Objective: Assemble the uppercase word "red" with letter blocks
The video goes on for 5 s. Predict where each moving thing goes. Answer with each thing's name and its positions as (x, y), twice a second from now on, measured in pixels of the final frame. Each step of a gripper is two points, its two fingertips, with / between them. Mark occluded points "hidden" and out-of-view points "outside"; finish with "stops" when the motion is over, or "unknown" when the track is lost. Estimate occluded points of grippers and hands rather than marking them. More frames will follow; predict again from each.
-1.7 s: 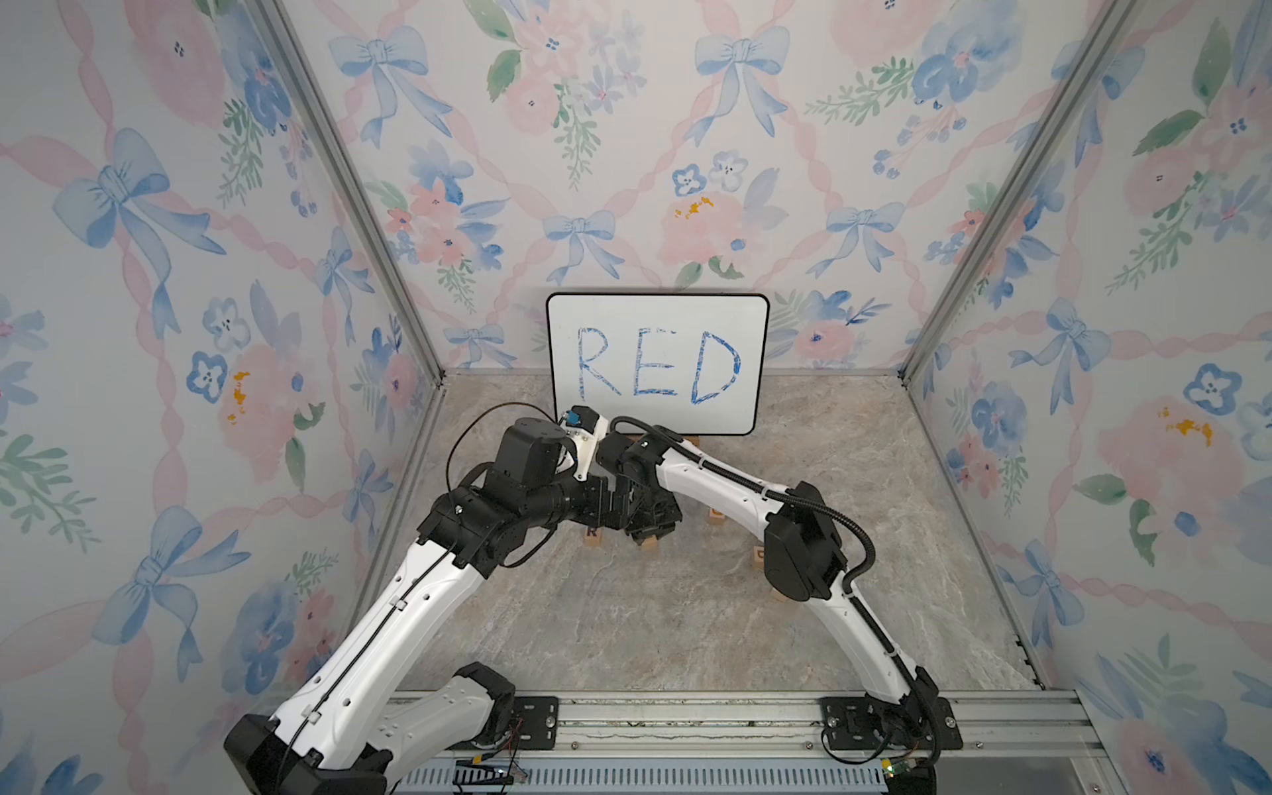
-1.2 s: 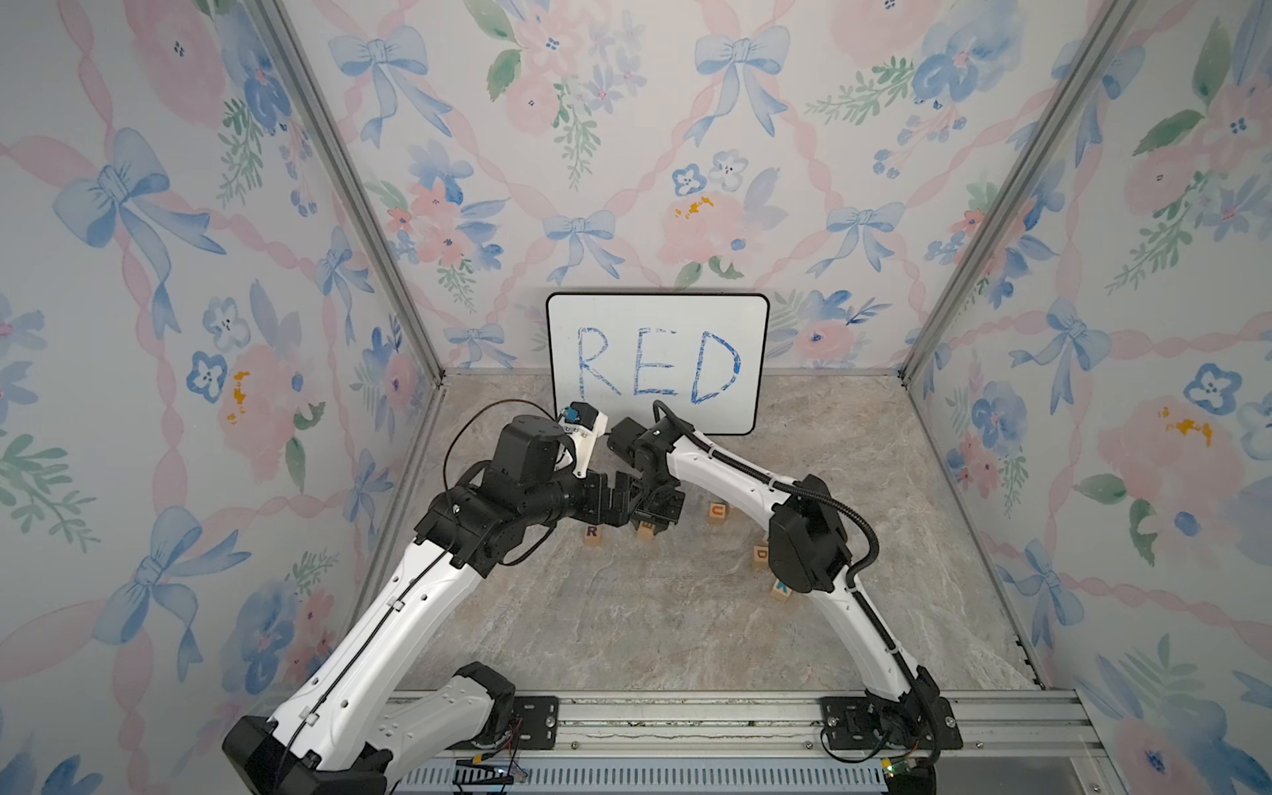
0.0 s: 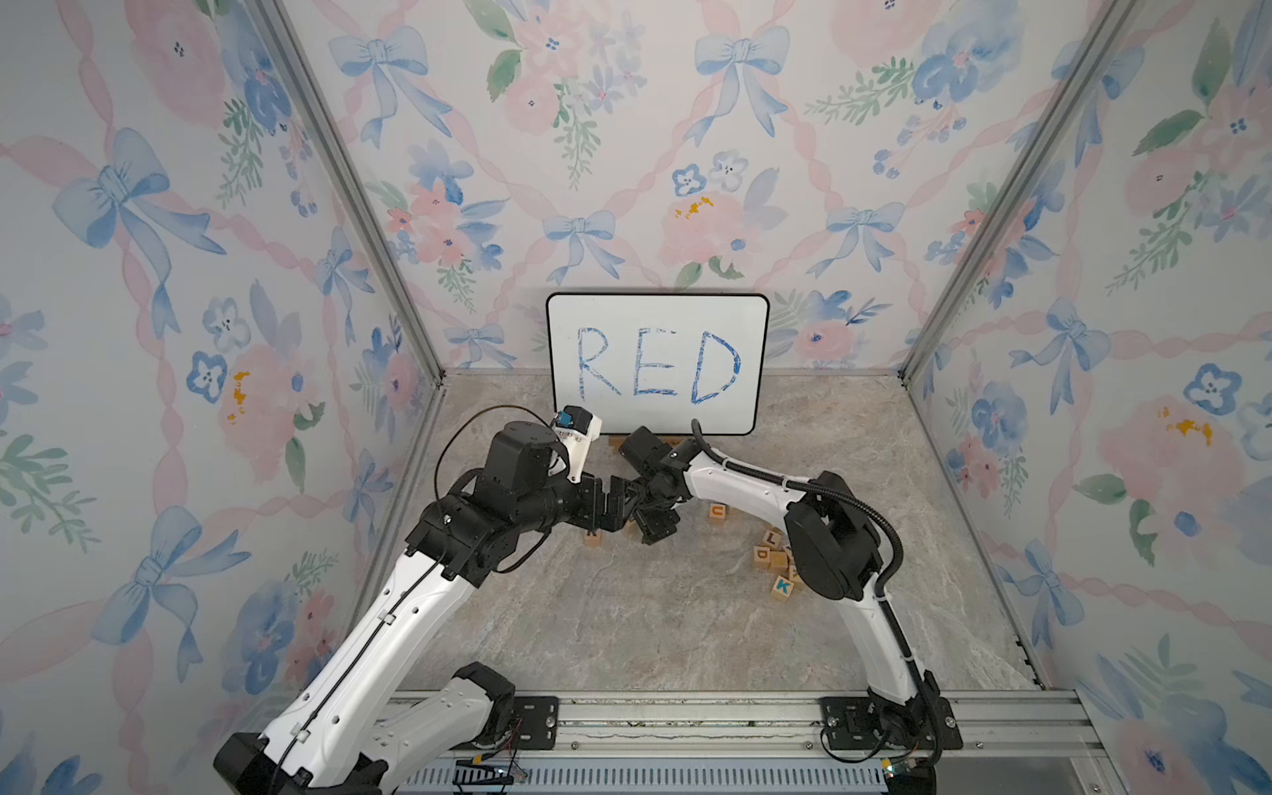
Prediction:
left gripper: (636, 519)/(636, 493) (638, 515)/(643, 491) (646, 518)/(648, 498) (650, 517)/(649, 495) (638, 520)/(657, 496) (621, 530)/(653, 503) (616, 528)/(649, 507) (614, 527)/(649, 511) (614, 527)/(650, 515) (611, 531)/(649, 525) (609, 534)/(646, 533)
right gripper: (628, 519)/(648, 543) (643, 496)/(672, 539) (674, 503)/(720, 536) (713, 497)/(759, 521) (715, 497)/(761, 521) (727, 499)/(770, 521) (733, 501)/(778, 524) (738, 502)/(784, 526) stops

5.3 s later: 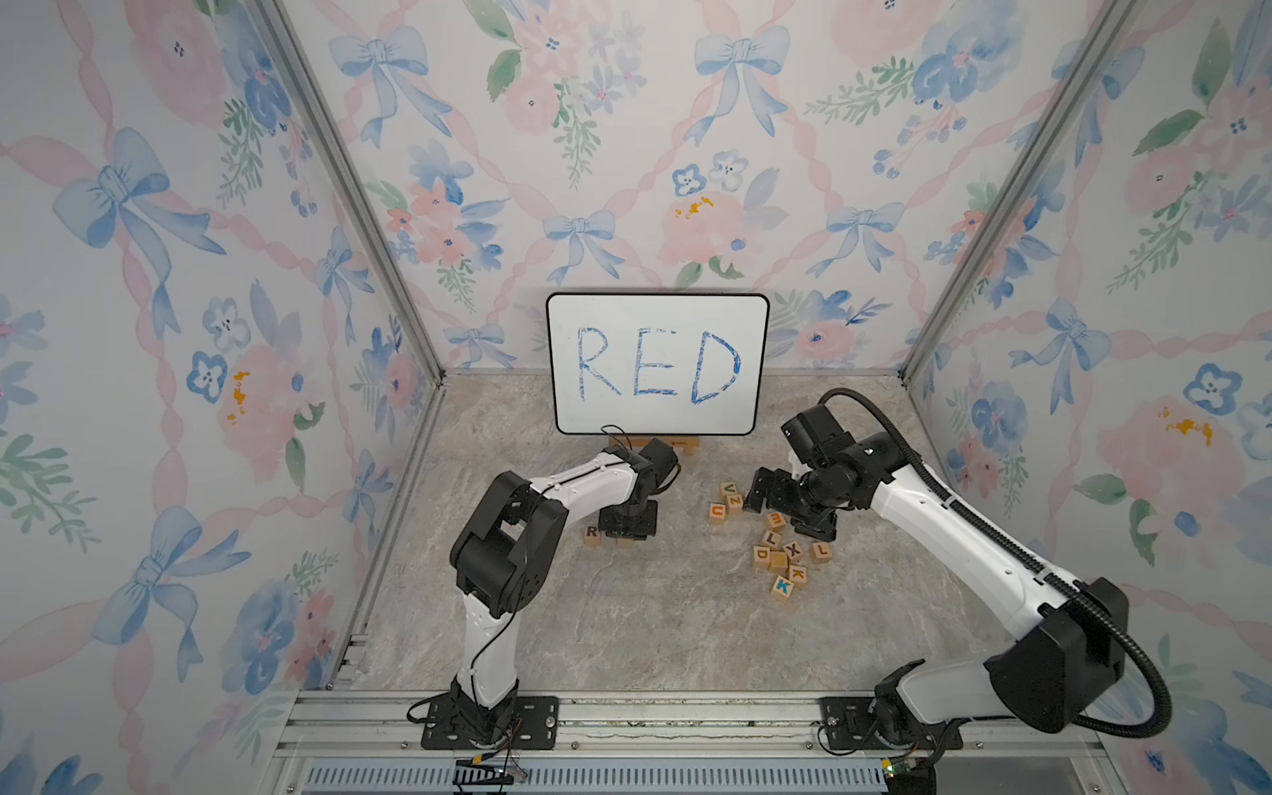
wooden letter D block: (761, 555) (761, 555) (761, 555) (761, 555) (761, 555) (761, 555) (758, 557) (751, 562) (750, 563) (745, 562) (725, 548)
left gripper: (610, 537)/(646, 537) (608, 537)/(646, 537) (608, 519)/(654, 519) (662, 485)/(662, 459) (648, 501)/(646, 473) (641, 501)/(639, 475) (637, 501)/(636, 476) (636, 503)/(636, 479) (635, 505)/(633, 478) (633, 503)/(631, 476) (621, 498)/(622, 470)
right gripper: (747, 505)/(793, 529) (747, 507)/(793, 531) (747, 509)/(793, 531) (741, 529)/(789, 541) (733, 545)/(785, 551) (727, 543)/(778, 547) (723, 546)/(773, 549) (718, 553)/(768, 555) (724, 558)/(767, 558) (728, 560)/(761, 557) (712, 546)/(743, 541)

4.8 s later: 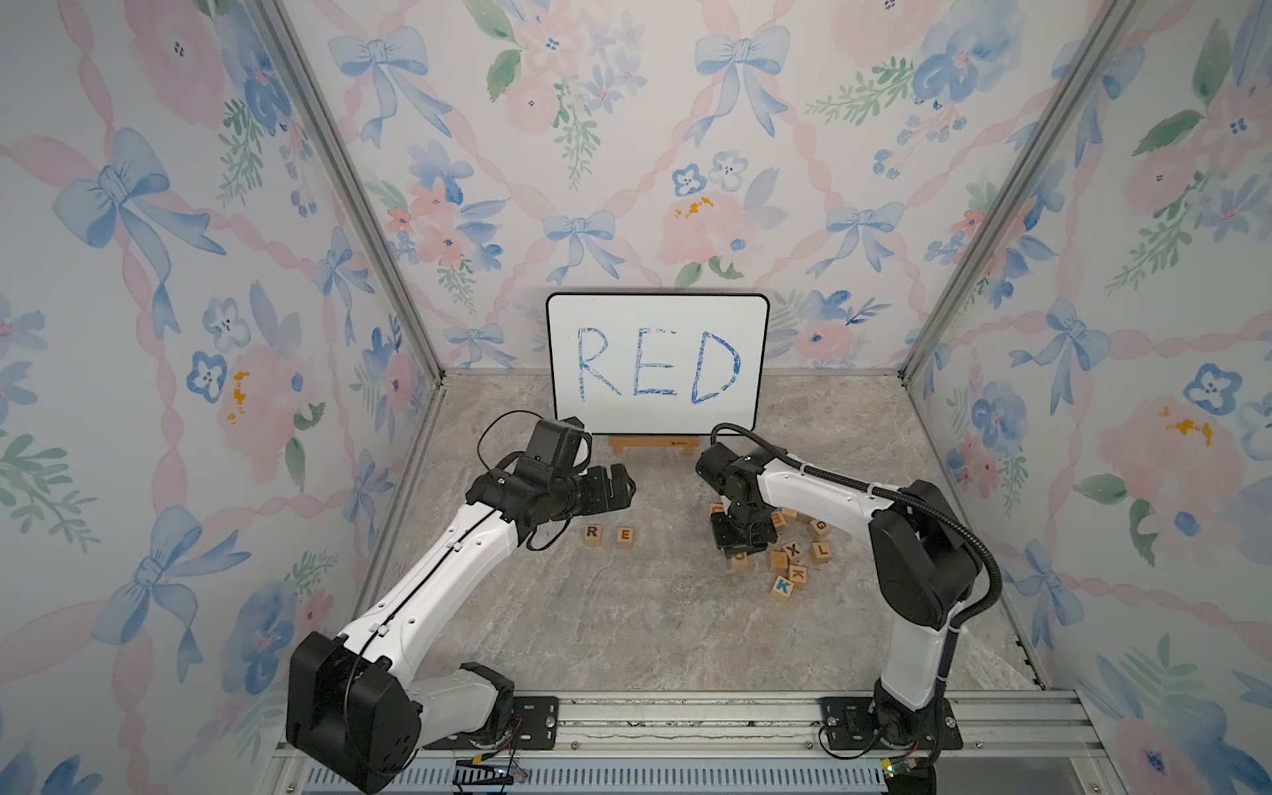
wooden letter D block: (739, 558) (698, 527) hidden hidden hidden (668, 539) (668, 539) (668, 539) (668, 539) (668, 539) hidden
left gripper: (630, 501)/(628, 473) (604, 491)/(610, 463) (588, 501)/(598, 469) (586, 499)/(594, 467) (588, 497)/(597, 467) (596, 494)/(605, 467) (639, 514)/(640, 488) (682, 531)/(682, 505) (664, 535)/(689, 528) (653, 539)/(691, 543) (653, 544)/(686, 548)
right gripper: (725, 555)/(757, 551) (686, 529)/(715, 521) (654, 551)/(676, 537) (656, 556)/(678, 541) (656, 555)/(682, 536) (670, 533)/(693, 515) (698, 517)/(704, 494) (741, 533)/(739, 509) (765, 544)/(763, 520) (777, 551)/(775, 527) (777, 551)/(775, 527)

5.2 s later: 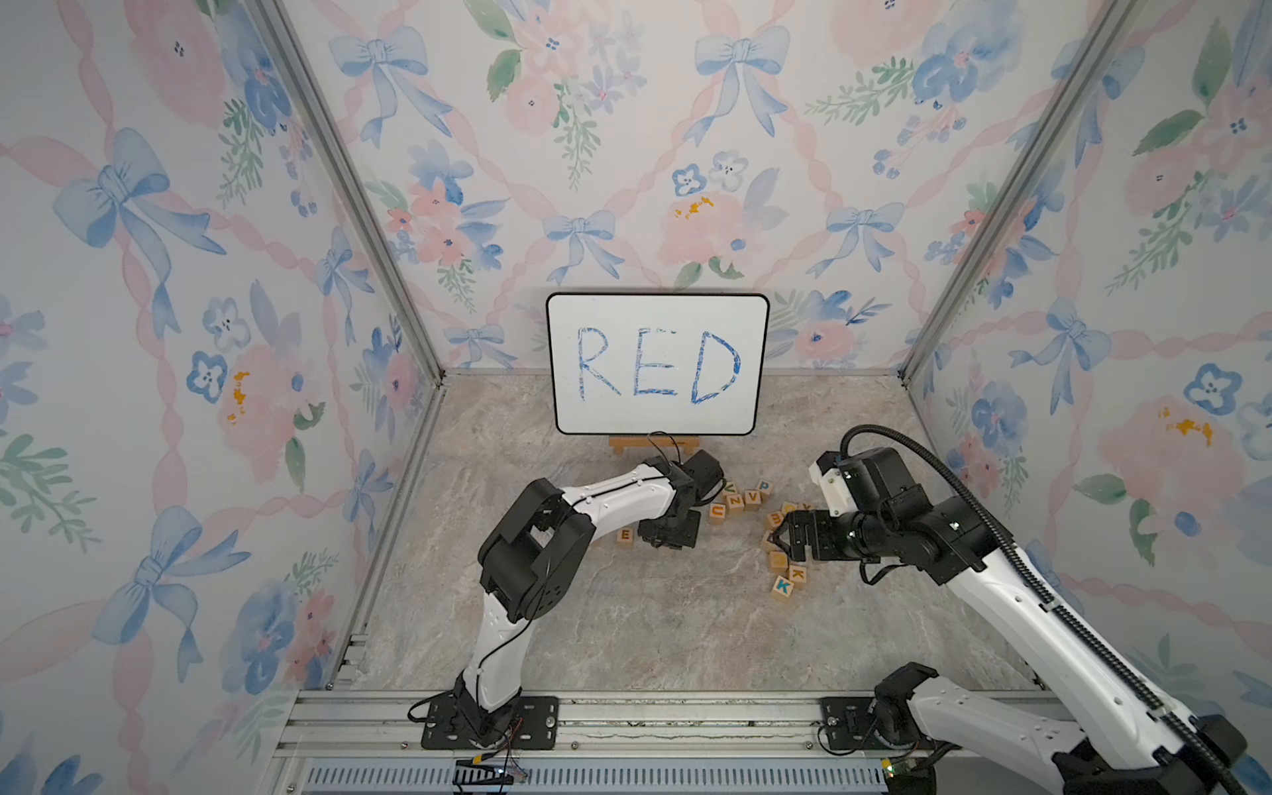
left gripper: (654, 545)/(684, 549) (650, 543)/(682, 547) (648, 539)/(680, 543) (639, 536)/(684, 544) (628, 528)/(686, 538) (626, 515)/(678, 516) (596, 531)/(646, 531) (598, 536)/(642, 534) (598, 540)/(637, 540) (606, 542)/(646, 542) (608, 527)/(649, 522)

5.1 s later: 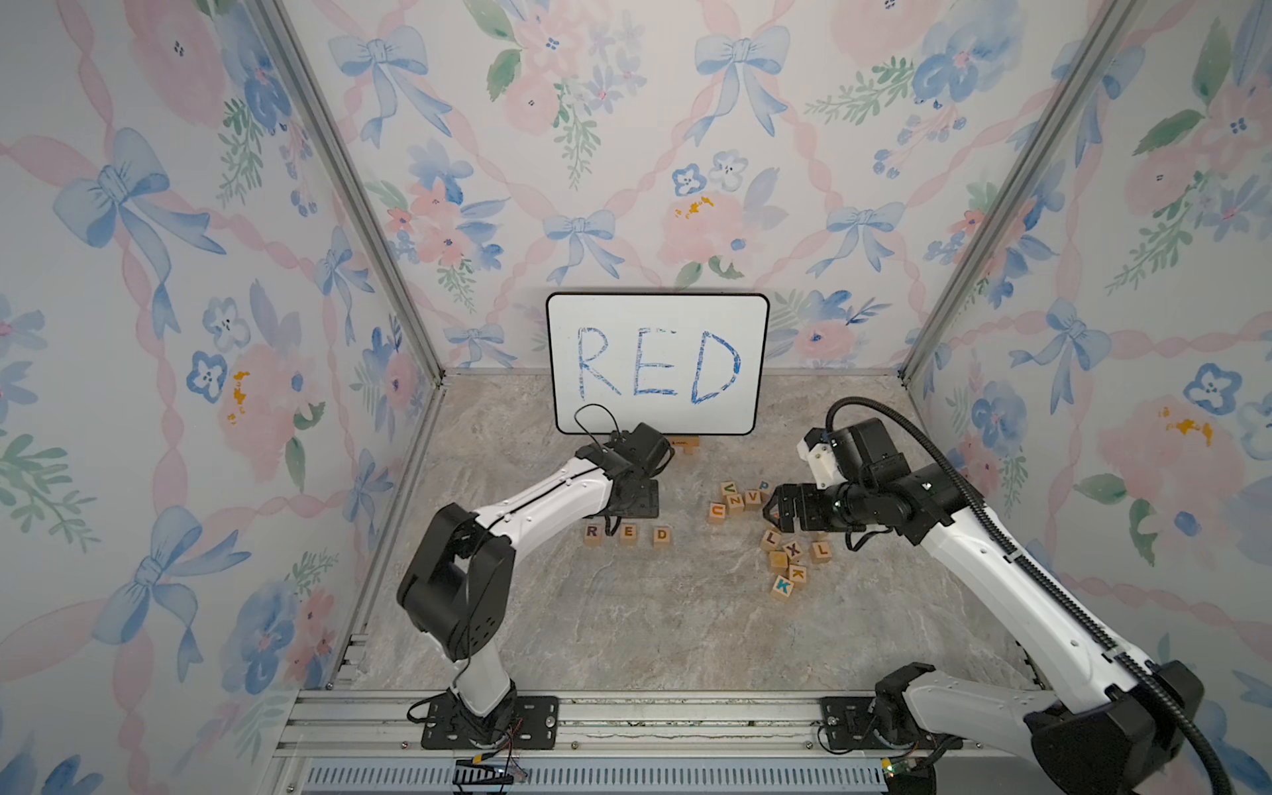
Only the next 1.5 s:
left gripper: (608, 523)/(650, 517) (529, 499)/(554, 489) (489, 493)/(532, 484) (486, 485)/(539, 477)
right gripper: (769, 523)/(769, 499) (833, 523)/(837, 499) (824, 516)/(828, 489) (815, 515)/(819, 487)

